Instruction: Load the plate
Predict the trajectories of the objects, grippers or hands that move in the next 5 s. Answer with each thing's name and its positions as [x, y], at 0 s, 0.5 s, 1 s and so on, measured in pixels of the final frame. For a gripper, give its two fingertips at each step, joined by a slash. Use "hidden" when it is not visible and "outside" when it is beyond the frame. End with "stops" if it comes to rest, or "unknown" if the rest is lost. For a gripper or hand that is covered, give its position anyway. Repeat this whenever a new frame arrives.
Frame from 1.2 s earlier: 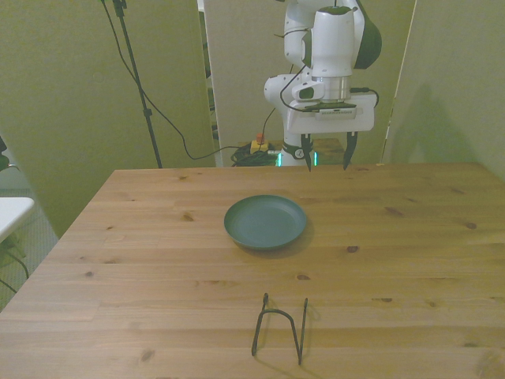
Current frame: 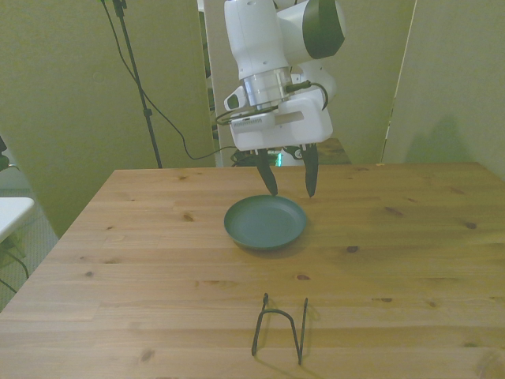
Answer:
green plate: [265, 223] [265, 223] [265, 223] [265, 223] [264, 223] [264, 223] [264, 222] [265, 220] [275, 205] [288, 184] [282, 180]
robot gripper: [275, 196]/[311, 197] [282, 216]/[319, 225] [283, 221]/[320, 234] [279, 230]/[310, 245] [279, 233]/[302, 244] [280, 235]/[295, 243] [286, 232]/[295, 237] [294, 224]/[300, 227] [308, 197]/[311, 199] [317, 161]/[320, 163] [310, 154]/[314, 156]

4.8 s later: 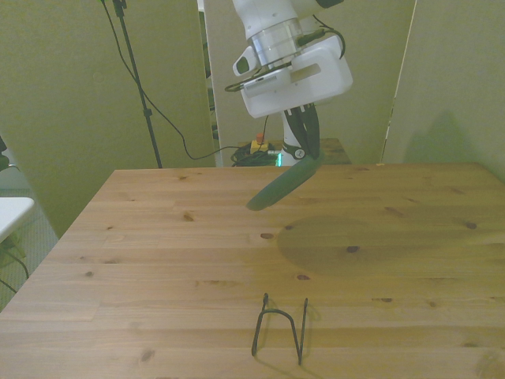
green plate: [286, 182] [276, 178] [267, 177] [260, 191] [252, 205] [261, 252] [258, 278] [265, 286] [272, 291] [273, 293] [275, 297]
robot gripper: [312, 157]/[316, 159] [305, 151]/[310, 153] [299, 148]/[304, 151] [297, 164]/[302, 166] [295, 179]/[300, 182] [310, 232]/[315, 234] [310, 261]/[315, 264] [318, 271]/[322, 274] [325, 276]/[329, 279] [326, 279]/[331, 282] [319, 281]/[328, 285]

